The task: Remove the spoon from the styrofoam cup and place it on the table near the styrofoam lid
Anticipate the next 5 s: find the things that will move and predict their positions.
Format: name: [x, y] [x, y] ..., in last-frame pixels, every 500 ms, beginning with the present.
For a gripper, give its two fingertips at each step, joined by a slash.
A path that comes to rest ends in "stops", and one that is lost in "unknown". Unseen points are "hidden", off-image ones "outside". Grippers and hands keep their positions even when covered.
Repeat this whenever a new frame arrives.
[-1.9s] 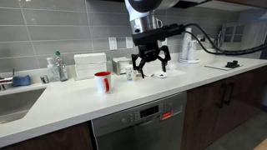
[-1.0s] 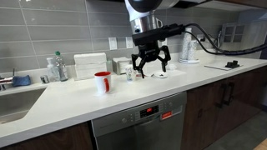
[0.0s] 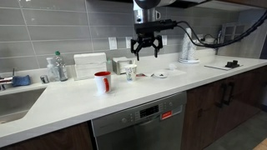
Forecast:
white plastic spoon: [132, 70] [132, 70] [132, 70] [132, 70] [132, 70] [132, 70] [132, 70] [132, 70] [131, 70] [131, 69] [131, 62]
gripper: [155, 57]/[139, 60] [150, 53]/[137, 54] [147, 53]/[136, 53] [147, 52]/[135, 52] [145, 56]/[135, 55] [142, 61]/[133, 60] [140, 63]/[133, 61] [137, 64]/[133, 62] [134, 63]/[132, 63] [132, 63]/[132, 62] [133, 55]/[132, 55]

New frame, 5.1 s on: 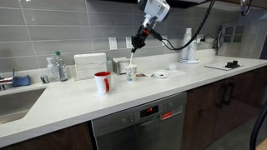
white plastic spoon: [131, 61] [136, 50] [153, 48] [165, 57] [173, 63] [175, 66] [175, 69] [175, 72] stops
gripper: [133, 53]/[133, 53] [141, 42]/[140, 41] [159, 42]/[159, 42] [173, 53]/[173, 53] [181, 61]/[181, 61] [181, 66]/[181, 65] [178, 71]/[177, 68] [181, 73]/[176, 65] [178, 65]/[169, 57] [179, 56]/[167, 52] [182, 41]/[170, 41]

